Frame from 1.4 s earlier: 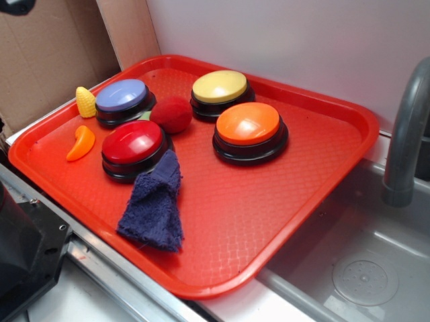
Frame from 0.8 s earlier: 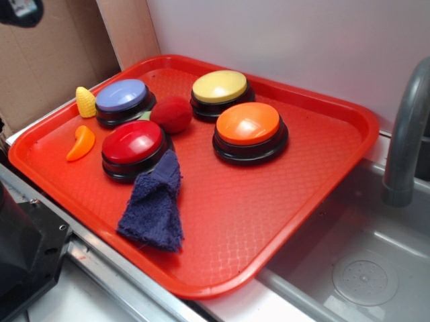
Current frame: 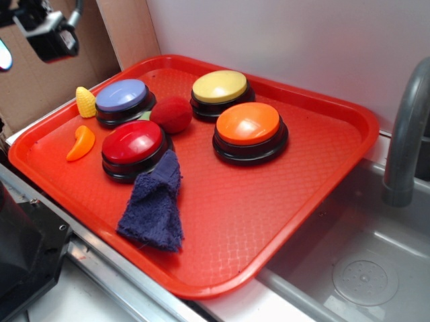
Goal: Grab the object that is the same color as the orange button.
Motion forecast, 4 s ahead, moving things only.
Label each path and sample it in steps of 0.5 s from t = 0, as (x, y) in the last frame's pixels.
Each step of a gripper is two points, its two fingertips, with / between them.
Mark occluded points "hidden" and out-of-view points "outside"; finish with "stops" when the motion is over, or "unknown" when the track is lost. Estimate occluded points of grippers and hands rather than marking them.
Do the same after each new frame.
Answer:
orange toy pepper: (82, 144) (82, 144) (82, 144) (82, 144) (82, 144) (82, 144) (82, 144) (81, 144) (72, 138)
robot's right gripper: (12, 69)/(64, 57) (34, 99)/(84, 86) (46, 118)/(92, 103) (50, 130)/(95, 115) (58, 143)/(102, 130) (64, 149)/(107, 135) (69, 149)/(105, 137) (78, 146)/(100, 138) (72, 141)/(94, 134)

